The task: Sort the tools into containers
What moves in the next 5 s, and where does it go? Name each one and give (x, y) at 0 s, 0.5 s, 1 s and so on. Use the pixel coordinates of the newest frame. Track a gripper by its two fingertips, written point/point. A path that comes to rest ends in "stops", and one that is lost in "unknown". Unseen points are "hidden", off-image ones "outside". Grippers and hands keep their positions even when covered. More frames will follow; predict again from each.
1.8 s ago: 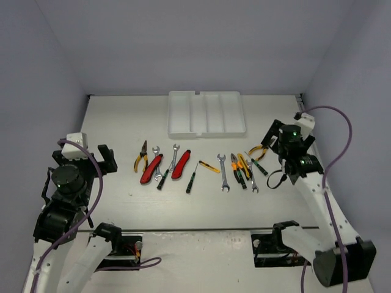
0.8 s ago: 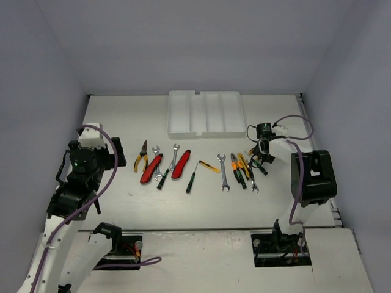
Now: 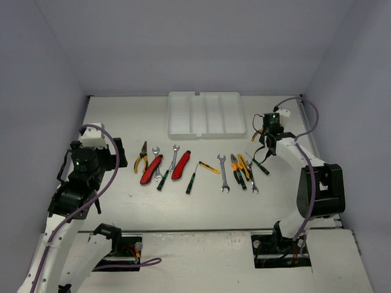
yellow-handled pliers: (261, 130) (240, 105) (230, 112) (229, 117) stops
orange and black pliers: (237, 168) (237, 168) (237, 168) (237, 168) (237, 168) (237, 168) (237, 168) (236, 167) (228, 158) (228, 135) (229, 110)
robot's right gripper: (266, 139)/(269, 140) (243, 108)/(245, 108) (234, 119)/(237, 118) (232, 117)/(244, 114) (227, 144)/(234, 142) (230, 168)/(236, 168) (231, 173)/(237, 173) (231, 172)/(234, 172) (225, 163)/(228, 163) (228, 134)/(231, 134) (227, 111)/(230, 111)

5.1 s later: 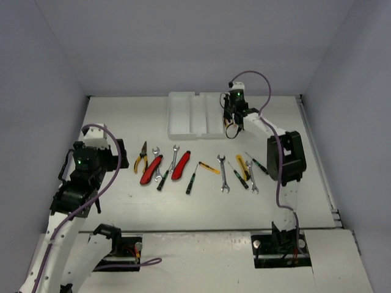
yellow long-nose pliers: (142, 157) (142, 157) (142, 157) (142, 157) (142, 157) (144, 149) (151, 131) (164, 130) (177, 136) (194, 128) (217, 114)
robot's left gripper: (98, 152)/(125, 150) (98, 152)/(125, 150) (104, 152)/(128, 151) (131, 157)/(139, 157) (130, 162)/(137, 162) (134, 162)/(137, 162) (138, 138)/(140, 139) (159, 145)/(161, 146) (169, 146)/(172, 147) (167, 142)/(179, 145) (144, 131)/(164, 133)
robot's right gripper: (226, 112)/(229, 112) (225, 110)/(232, 110) (233, 108)/(244, 109) (239, 151)/(250, 151) (241, 155)/(253, 155) (240, 156)/(251, 156) (228, 148)/(239, 147) (188, 151)/(198, 146) (177, 152)/(185, 148) (181, 148)/(185, 146) (216, 127)/(219, 127)

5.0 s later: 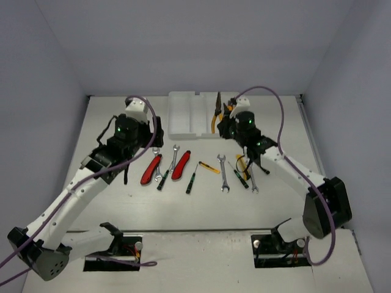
yellow long-nose pliers: (219, 114) (235, 112) (230, 117) stops
red utility knife: (151, 170) (151, 170) (151, 170) (151, 170) (151, 170) (150, 168) (155, 144) (172, 121) (176, 116) stops
robot's left gripper: (141, 130)/(161, 132) (120, 142)/(140, 143) (119, 143)/(139, 143) (126, 148)/(144, 150) (137, 172)/(153, 176) (144, 174)/(151, 176) (147, 157)/(155, 159) (170, 123)/(178, 123) (172, 122)/(179, 121) (168, 119)/(181, 119) (176, 137)/(191, 141)
robot's right gripper: (218, 125)/(222, 125) (233, 123)/(235, 124) (227, 121)/(234, 121) (239, 116)/(250, 116) (241, 139)/(254, 138) (242, 140)/(255, 139) stops

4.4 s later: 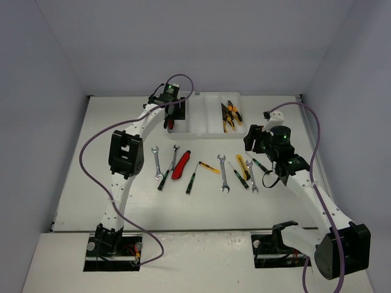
red utility knife: (181, 165) (181, 165) (181, 165) (183, 166) (188, 149) (183, 122) (180, 115) (184, 117) stops
robot's left gripper: (169, 119)/(182, 119) (173, 125)/(188, 128) (173, 160)/(187, 164) (178, 167)/(186, 170) (182, 153)/(189, 156) (177, 112)/(184, 112) (175, 119)/(181, 119) (175, 114)/(186, 113) (178, 122)/(190, 123) (185, 152)/(198, 156) (149, 142)/(169, 145)
robot's right gripper: (244, 138)/(258, 138) (245, 138)/(258, 138) (245, 138)/(258, 138) (245, 138)/(258, 138) (245, 138)/(258, 138) (245, 138)/(258, 138) (244, 139)/(257, 139) (244, 139)/(257, 139) (244, 139)/(257, 139) (232, 145)/(245, 142) (214, 161)/(226, 156)

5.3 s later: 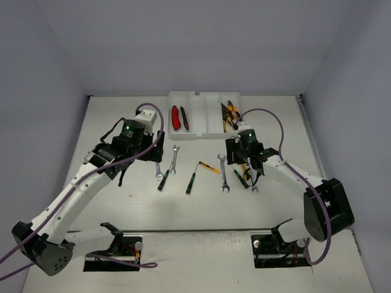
yellow and black box cutter: (243, 167) (243, 167) (238, 164) (222, 139) (192, 107) (180, 116) (181, 119) stops
green and black screwdriver: (239, 176) (238, 176) (229, 178) stops
robot's left gripper: (140, 147)/(160, 151) (132, 153)/(152, 158) (129, 153)/(150, 157) (127, 154)/(147, 158) (119, 153)/(140, 155) (118, 154)/(139, 154) (140, 158)/(159, 158) (183, 165)/(202, 161) (201, 173)/(215, 168) (199, 166)/(208, 161) (202, 159)/(204, 158)
robot's right gripper: (228, 157)/(241, 155) (235, 165)/(246, 165) (236, 163)/(241, 163) (220, 136)/(224, 135) (185, 108)/(190, 107) (172, 111)/(180, 111) (197, 114)/(208, 112) (250, 144)/(263, 146) (270, 147)/(283, 153) stops

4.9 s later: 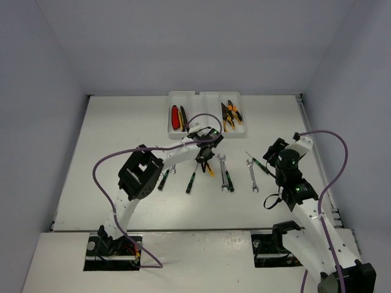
slim yellow cutter: (208, 167) (208, 167) (208, 167) (208, 161) (197, 140) (169, 112) (170, 123) stops
green and black screwdriver: (258, 164) (258, 164) (258, 164) (258, 164) (258, 164) (258, 164) (258, 164) (258, 164) (258, 164) (263, 162) (241, 141)
robot's left gripper: (202, 160)/(204, 158) (196, 162)/(205, 160) (202, 167)/(209, 165) (204, 164)/(207, 163) (192, 136)/(195, 136) (169, 112)/(174, 112) (168, 115)/(180, 116) (138, 102)/(159, 103) (126, 132)/(148, 136) stops
robot's right gripper: (271, 147)/(283, 153) (271, 148)/(283, 153) (270, 148)/(283, 154) (270, 148)/(283, 154) (270, 148)/(282, 154) (264, 150)/(277, 155) (256, 152)/(268, 156) (261, 153)/(273, 157) (256, 164)/(267, 167) (261, 166)/(265, 167) (237, 140)/(240, 140)

